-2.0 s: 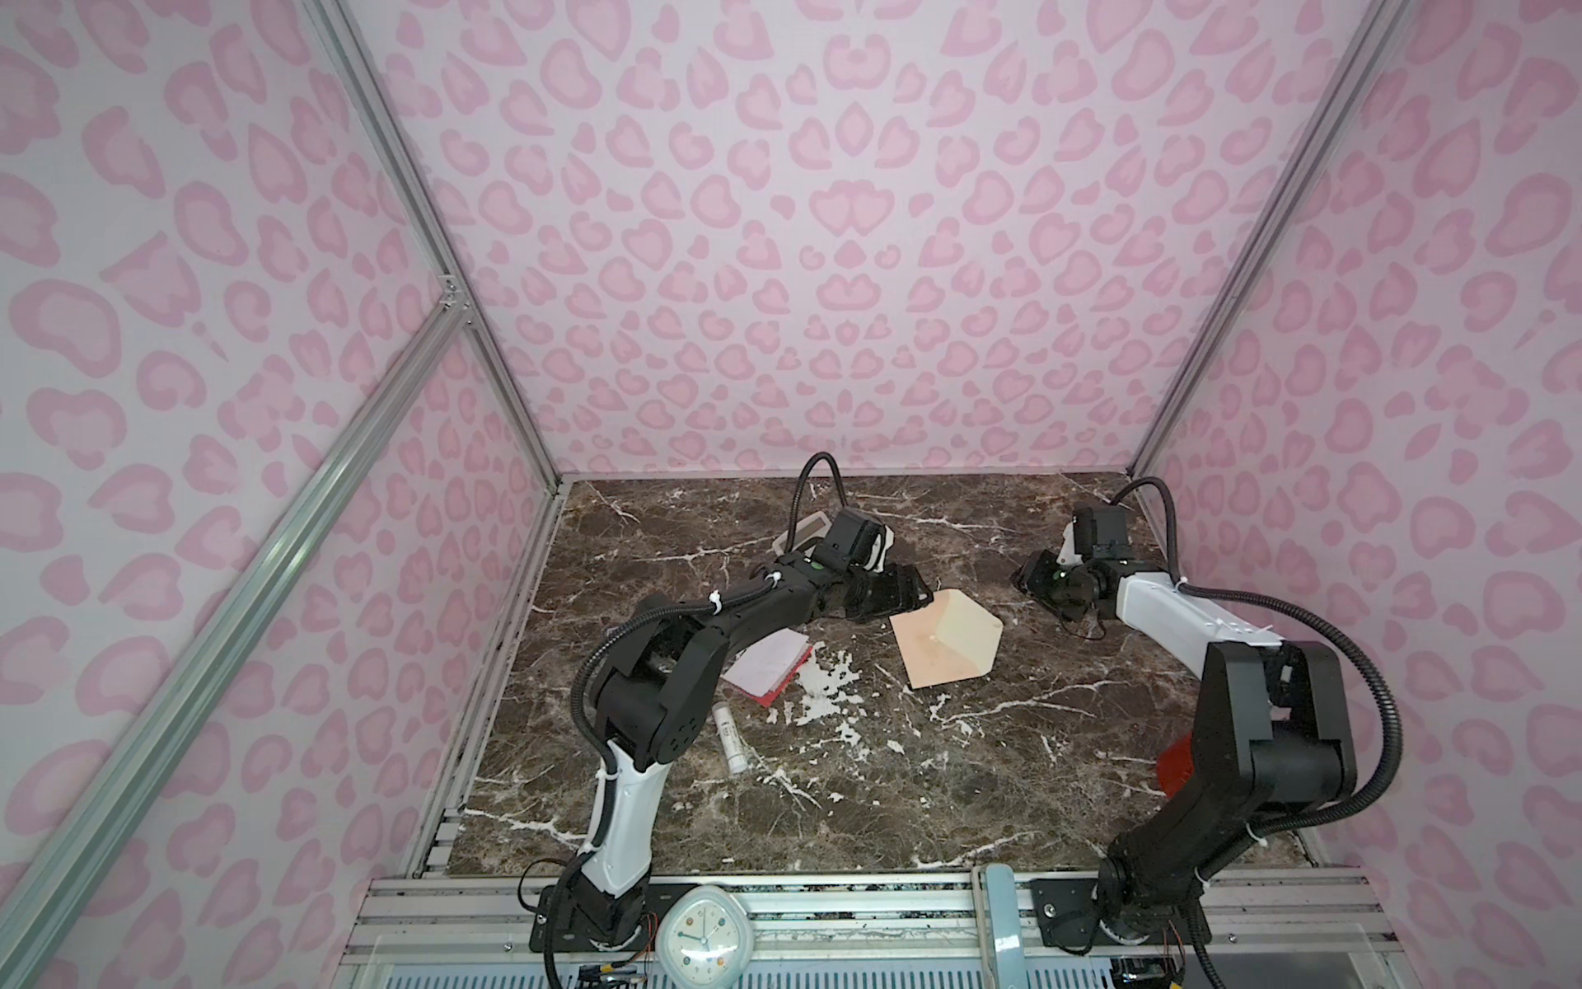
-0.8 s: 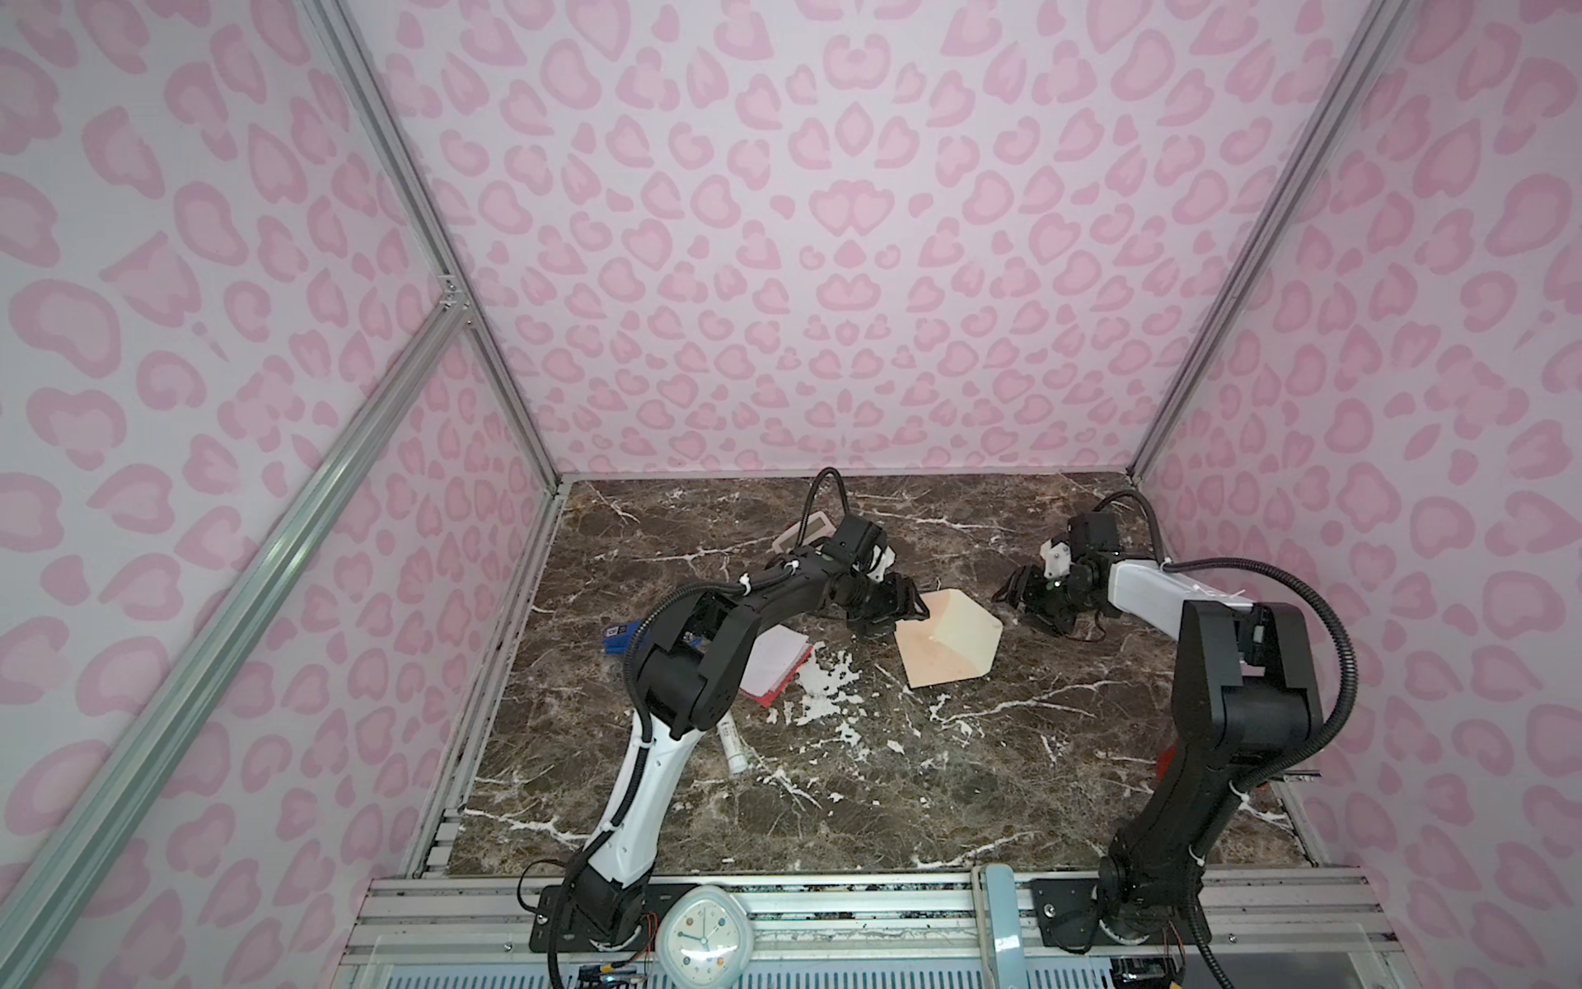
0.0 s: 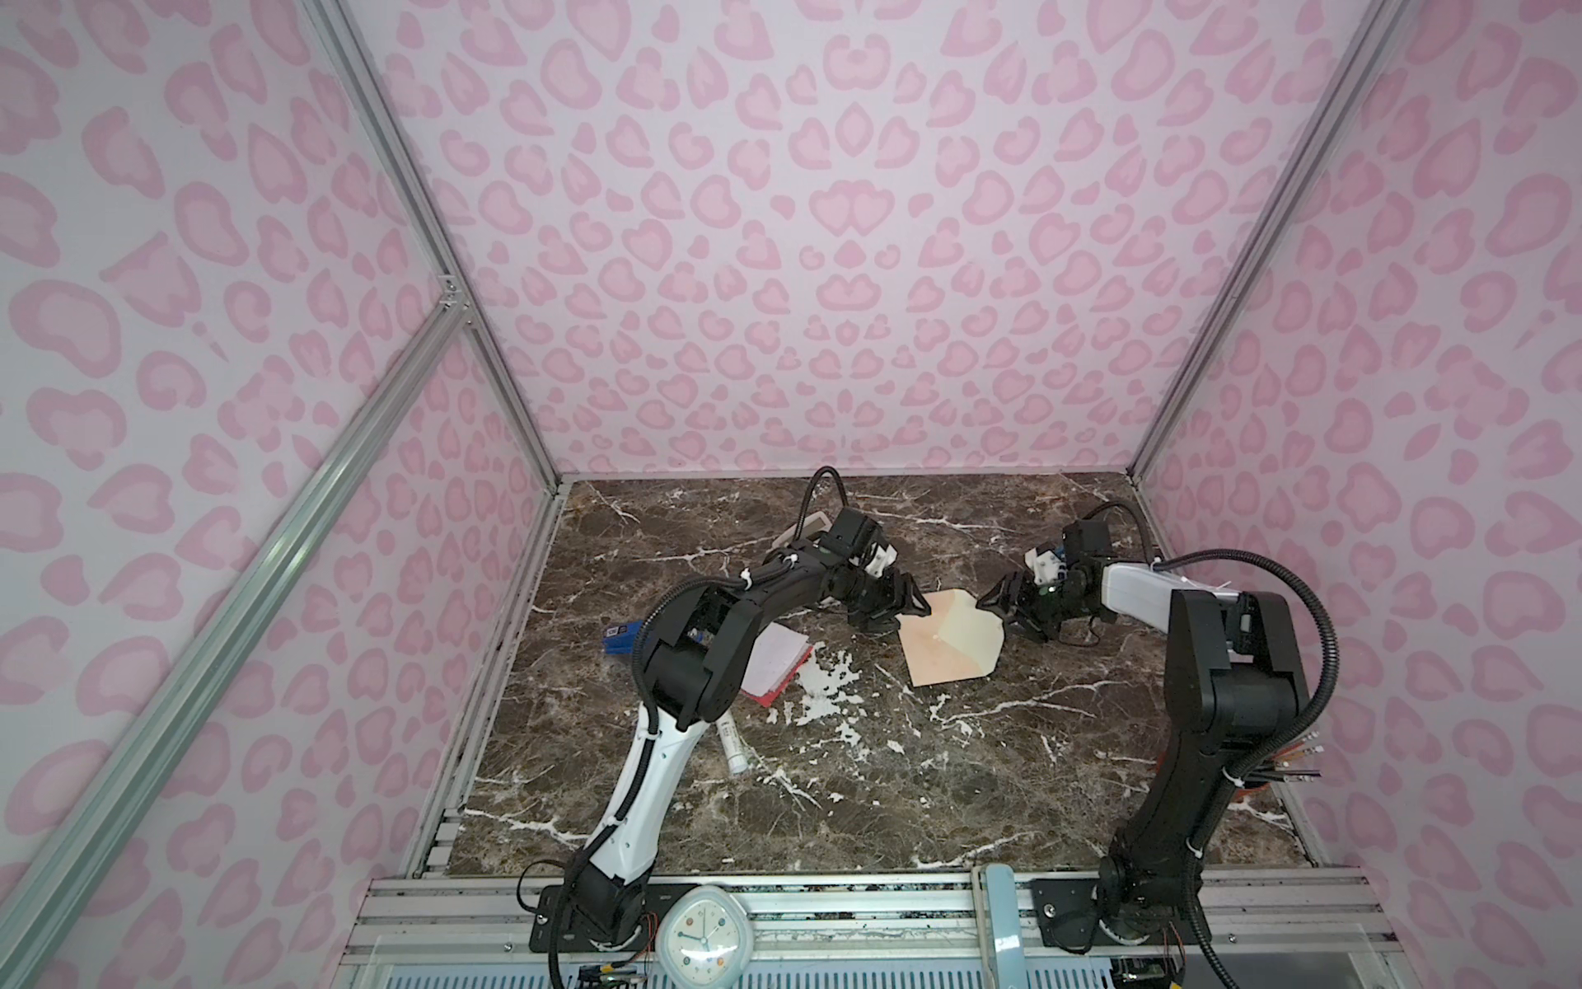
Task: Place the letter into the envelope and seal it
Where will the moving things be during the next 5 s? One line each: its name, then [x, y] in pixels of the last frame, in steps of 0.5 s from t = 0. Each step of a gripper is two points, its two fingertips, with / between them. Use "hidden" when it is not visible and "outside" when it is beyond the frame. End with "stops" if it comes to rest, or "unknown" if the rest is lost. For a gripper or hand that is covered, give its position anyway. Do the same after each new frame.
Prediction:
peach envelope: [949, 638] [952, 638] [949, 638] [943, 641] [934, 648] [903, 684] [885, 705] [872, 708] stops
robot's left gripper: [900, 621]/[927, 609] [899, 621]/[926, 608] [899, 620]/[925, 608] [893, 618]/[921, 606] [880, 609]/[914, 596] [830, 593]/[867, 580] [806, 589]/[843, 577] [794, 589]/[832, 578] [789, 588]/[827, 578] [786, 585]/[825, 575] [773, 575]/[814, 565]
robot's right gripper: [977, 606]/[999, 626] [983, 614]/[1005, 631] [996, 626]/[1001, 629] [997, 629]/[998, 629] [989, 630]/[991, 630] [960, 665]/[961, 666] [945, 699]/[948, 700] [925, 713]/[929, 715] [928, 705]/[933, 707] [926, 687]/[954, 697] [912, 628]/[939, 640]

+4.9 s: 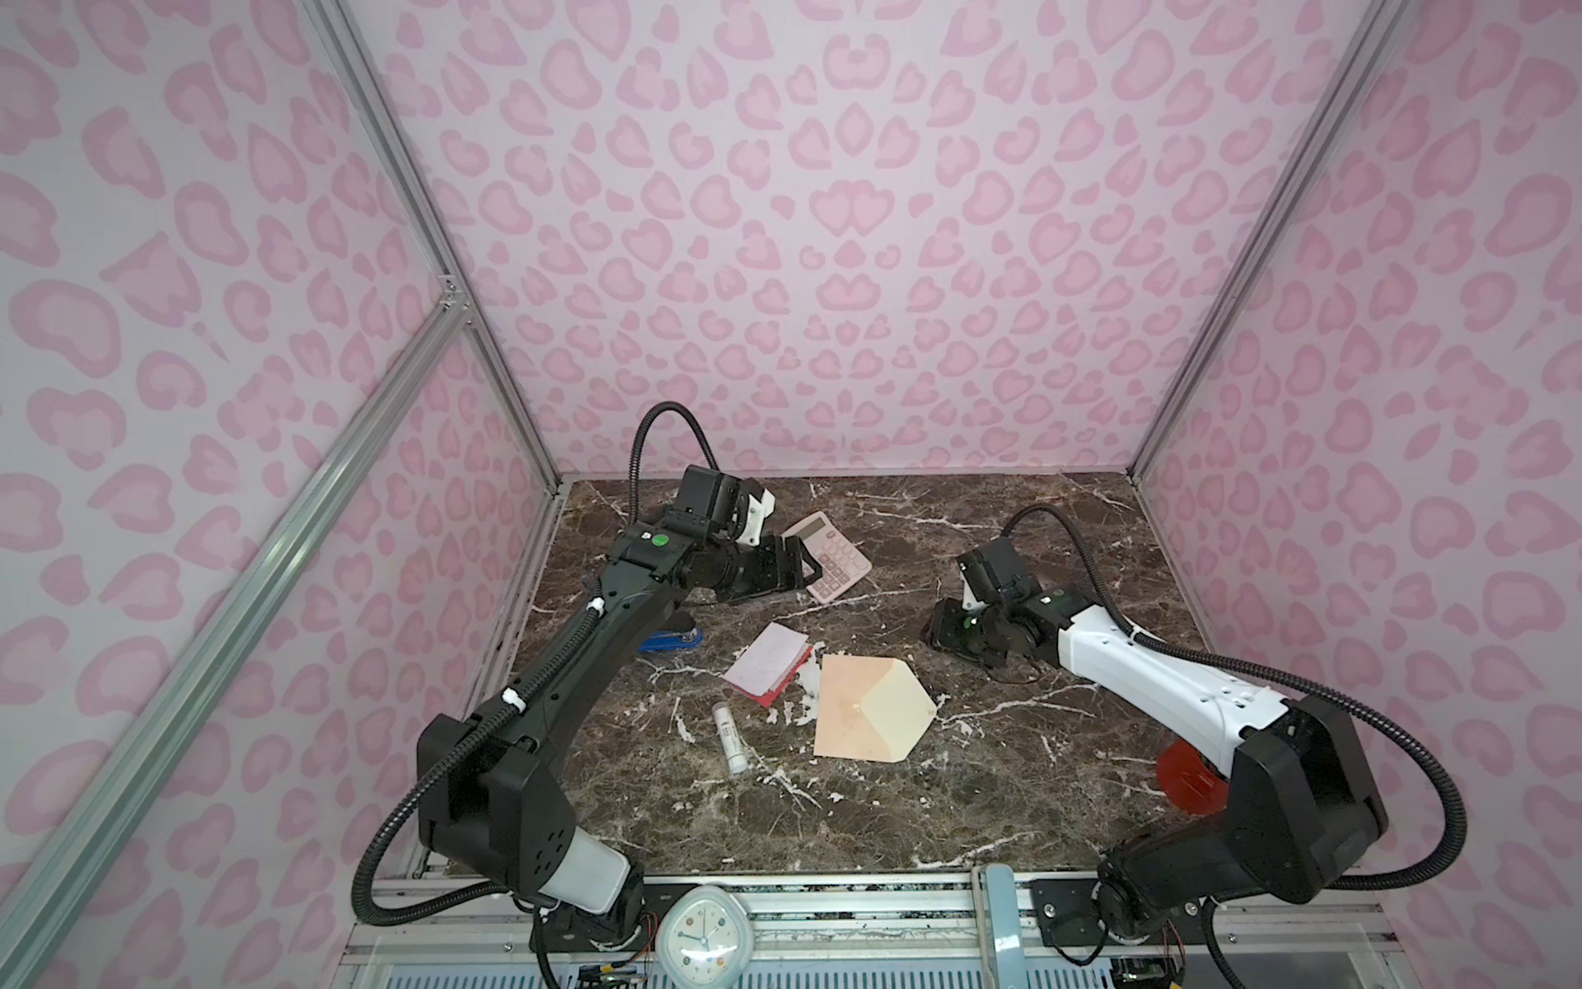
white and red letter: [769, 665] [769, 665] [769, 665] [771, 659] [783, 627] [795, 595] [851, 549] stops
robot's left gripper: [777, 579]/[818, 569] [750, 601]/[792, 590] [724, 624]/[771, 612] [713, 638]/[762, 627] [708, 644]/[757, 633] [692, 622]/[743, 610] [749, 584]/[785, 576] [799, 535]/[820, 525] [827, 525]/[838, 517] [839, 527]/[846, 520] [850, 530]/[851, 529]
robot's right gripper: [921, 637]/[949, 648] [848, 613]/[873, 626] [790, 633]/[813, 647] [772, 655]/[792, 668] [768, 664]/[777, 670] [784, 618]/[785, 618] [863, 549]/[864, 549] stops

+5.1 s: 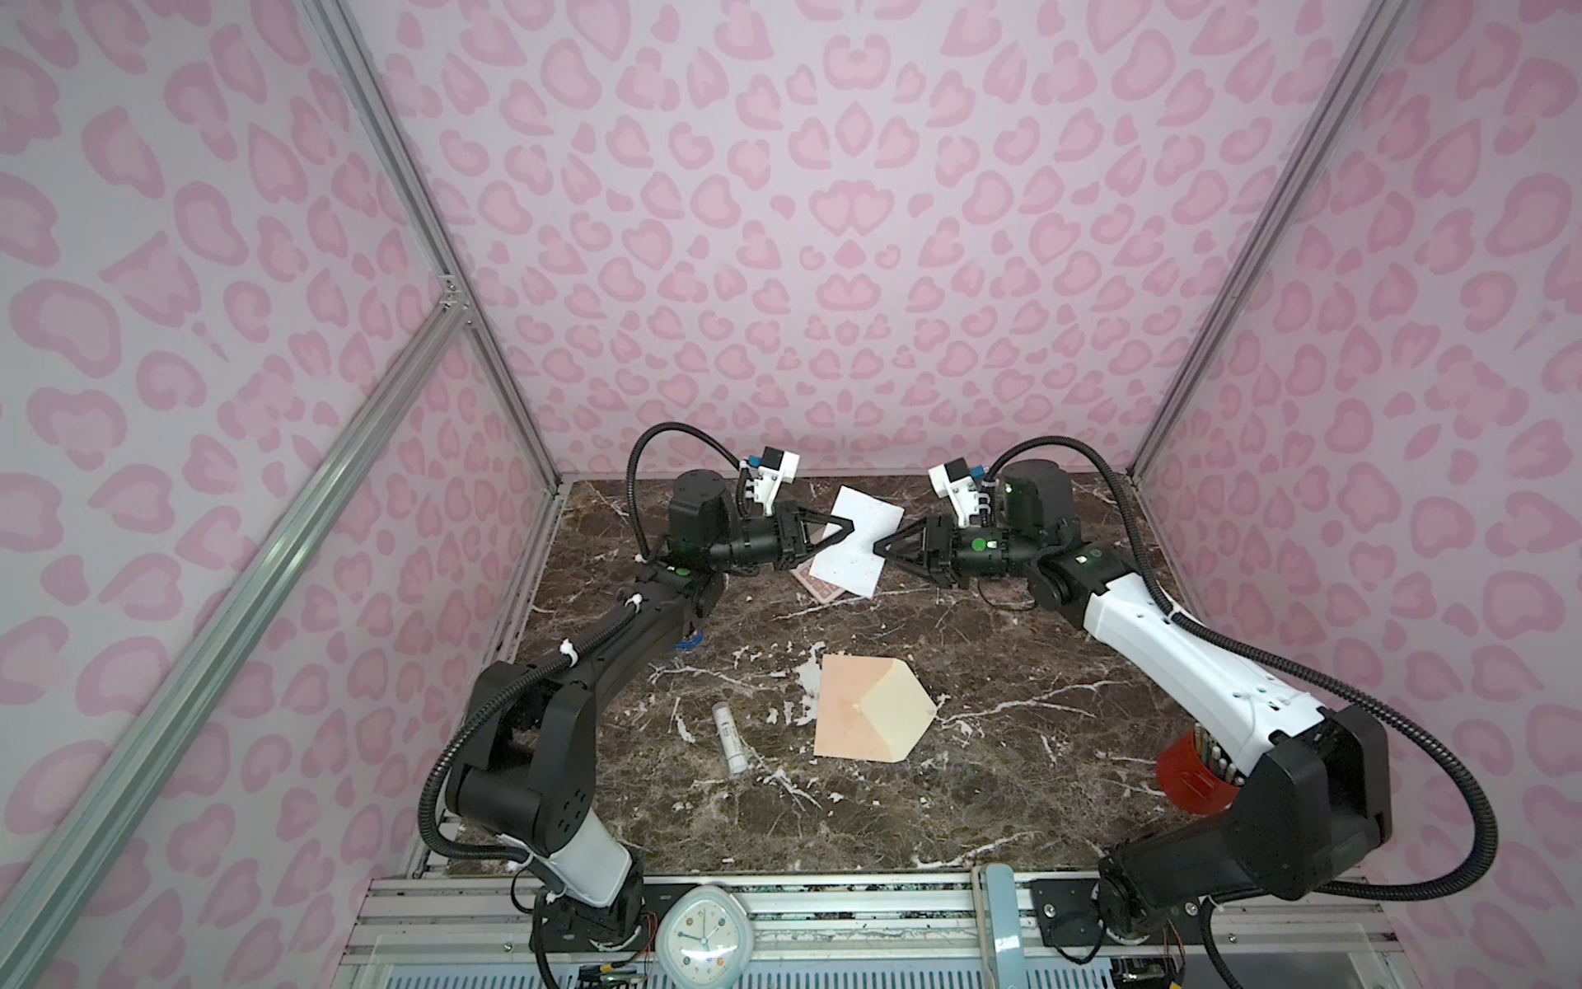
white and red letter: [855, 541] [853, 537] [860, 539] [860, 539] [863, 539] [865, 544] [867, 548] [895, 600] [930, 665] [931, 691] [926, 700]
robot's left gripper: [849, 528]/[849, 528] [846, 523]/[846, 523] [852, 526]/[852, 526] [853, 527]/[853, 526] [851, 528]/[854, 522] [844, 527]/[845, 526] [850, 532]/[850, 532] [835, 552]/[843, 544] [830, 642]/[845, 640] [843, 681]/[843, 681] [840, 689]/[840, 689]
robot's right gripper: [875, 547]/[884, 556] [888, 549]/[900, 563] [872, 533]/[875, 540] [865, 535]/[866, 540] [866, 536]/[866, 537] [867, 543]/[867, 543] [858, 544]/[859, 547] [890, 556]/[890, 557] [928, 667]/[928, 667] [924, 696]/[925, 696] [916, 701]/[917, 702]

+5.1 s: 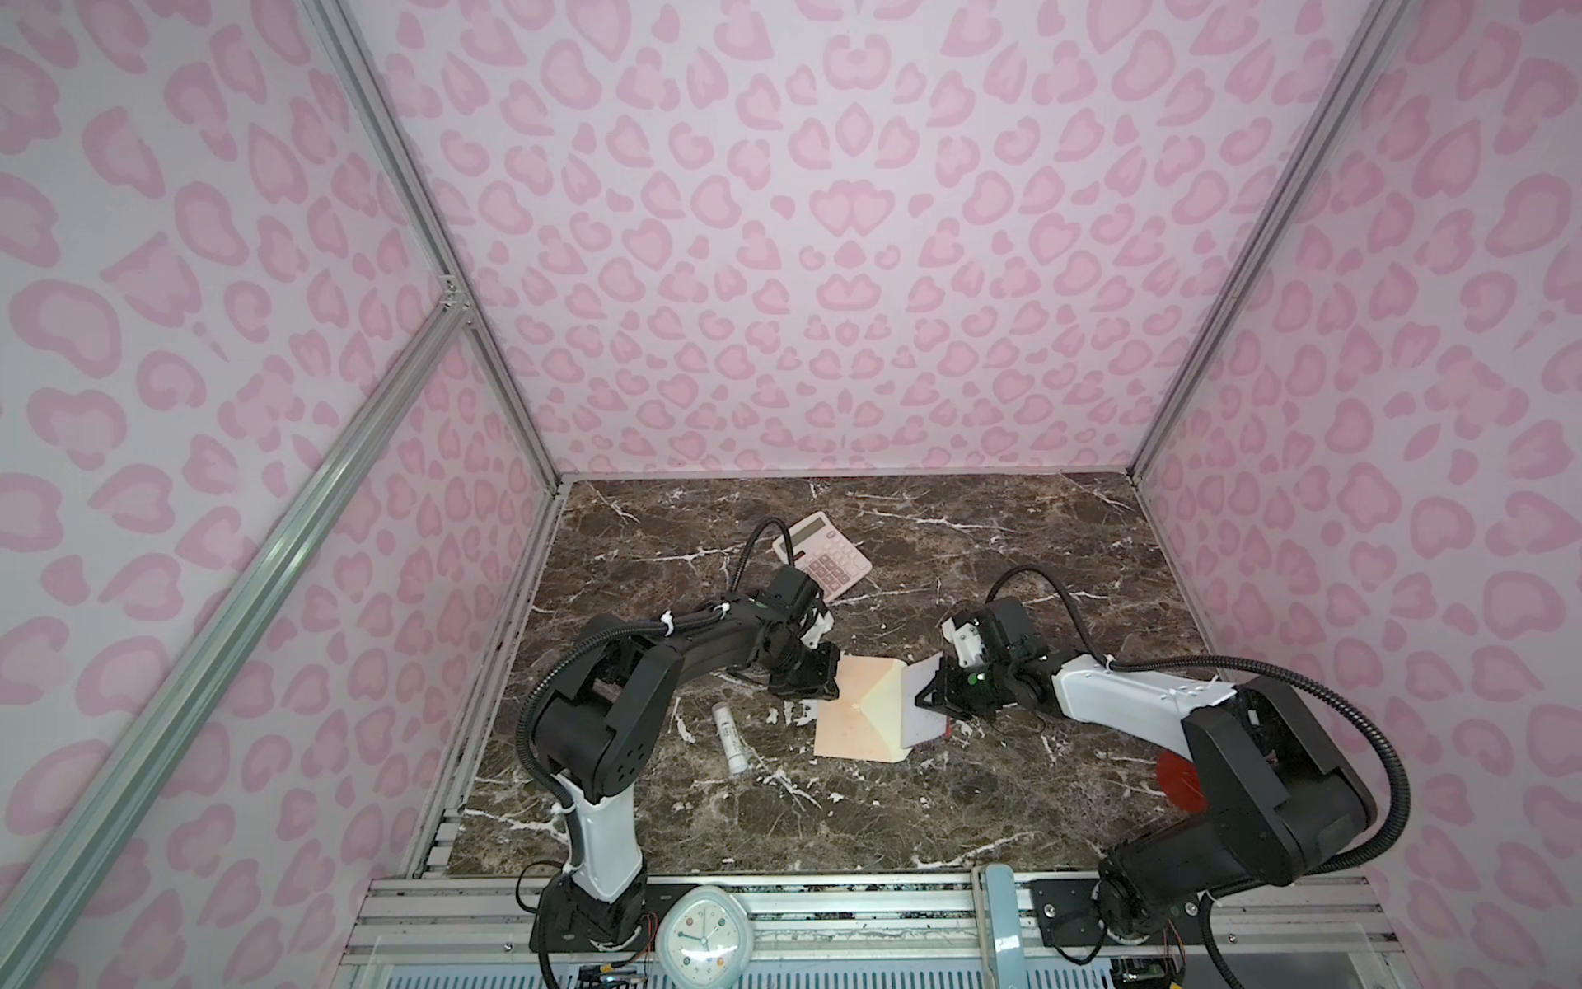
white and red letter: [925, 702] [919, 703] [916, 705] [909, 707] [903, 706] [898, 704] [896, 702] stops
robot's right gripper: [916, 702]/[917, 702] [911, 699]/[912, 699] [910, 705]/[911, 706] [907, 705]/[908, 705] [902, 701]/[902, 701] [891, 700]/[892, 700] [883, 692]/[902, 699] [903, 698]/[918, 704] [907, 707]/[912, 709] [894, 703]/[898, 704] [893, 701]/[896, 702]

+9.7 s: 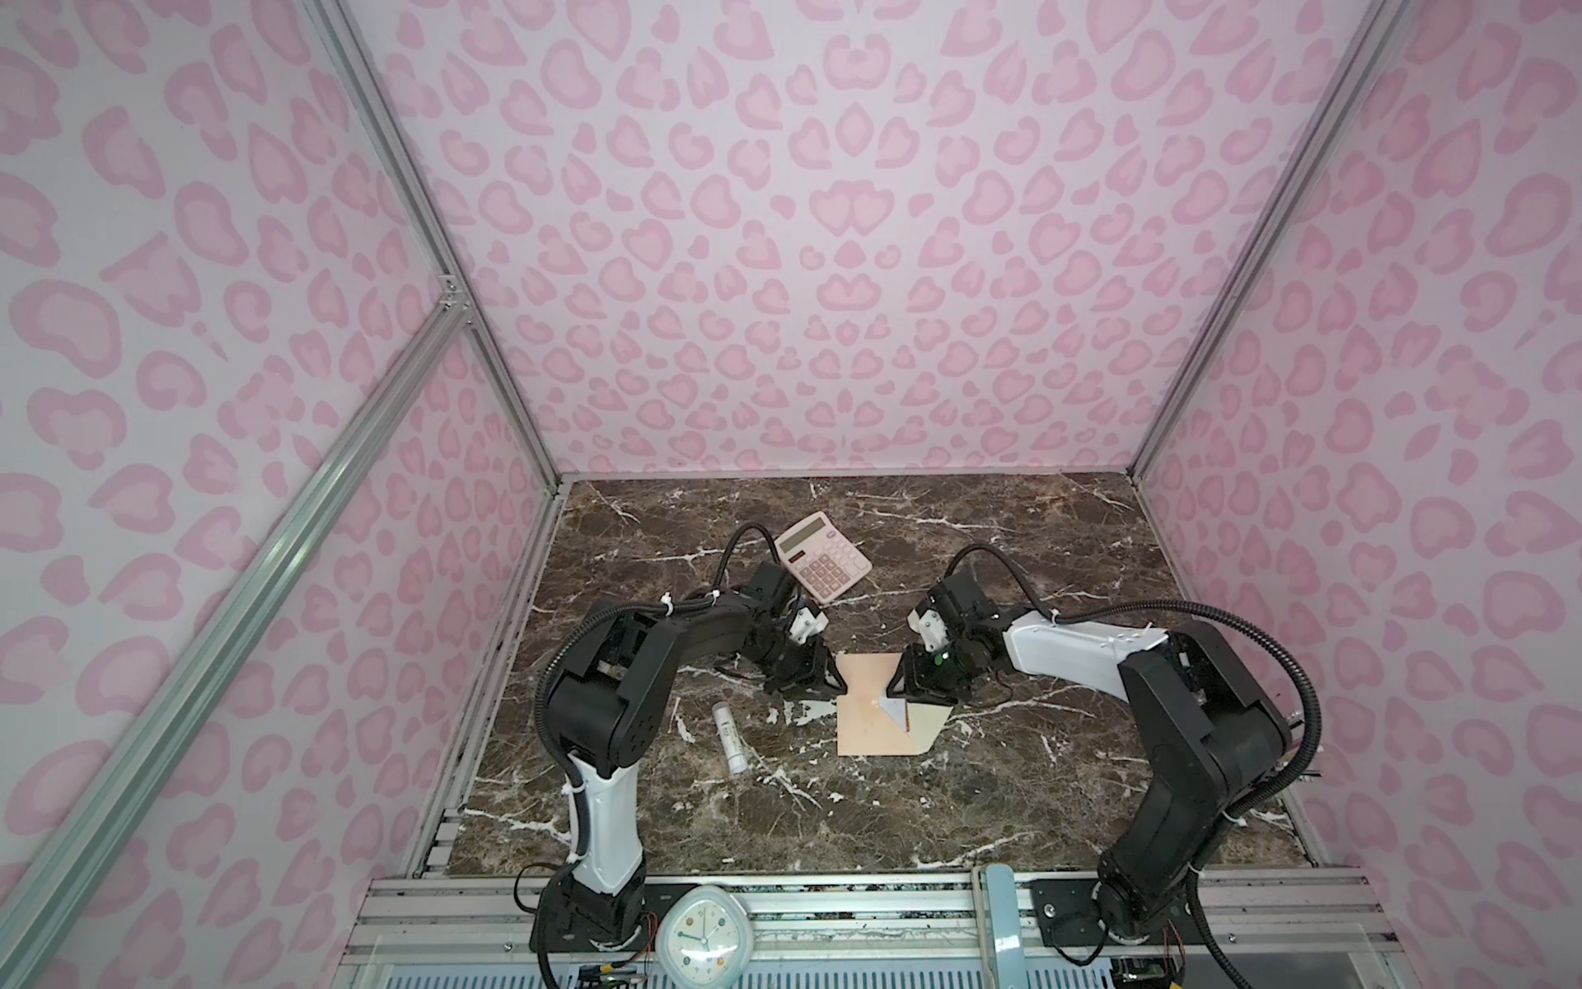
robot's left gripper: [831, 693]/[845, 688] [835, 689]/[849, 684] [836, 688]/[850, 683] [830, 681]/[845, 676] [827, 670]/[842, 666] [823, 648]/[838, 644] [781, 623]/[799, 618] [721, 698]/[754, 684] [719, 731]/[746, 718] [723, 740]/[743, 732] [728, 743]/[746, 738]
robot's right gripper: [887, 694]/[906, 699] [881, 693]/[899, 697] [875, 688]/[893, 693] [882, 675]/[904, 680] [909, 656]/[932, 662] [938, 644]/[960, 652] [950, 645]/[972, 652] [936, 663]/[958, 665] [913, 688]/[934, 683] [902, 690]/[923, 685] [900, 690]/[921, 684]

